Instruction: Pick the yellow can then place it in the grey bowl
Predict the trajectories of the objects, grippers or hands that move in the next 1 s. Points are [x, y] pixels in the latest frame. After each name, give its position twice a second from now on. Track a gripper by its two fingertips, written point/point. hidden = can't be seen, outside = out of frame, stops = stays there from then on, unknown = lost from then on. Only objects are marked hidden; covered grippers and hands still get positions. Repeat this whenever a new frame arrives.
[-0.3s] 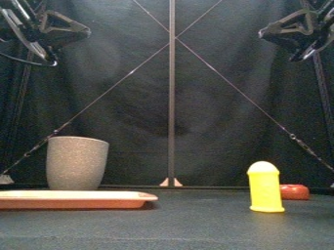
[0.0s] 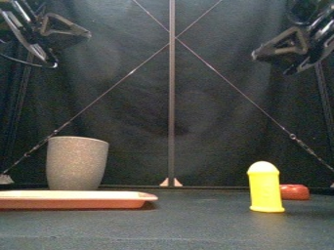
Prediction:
right gripper: [253, 54]/[254, 57] [248, 94]/[249, 97] [225, 89]/[211, 110]

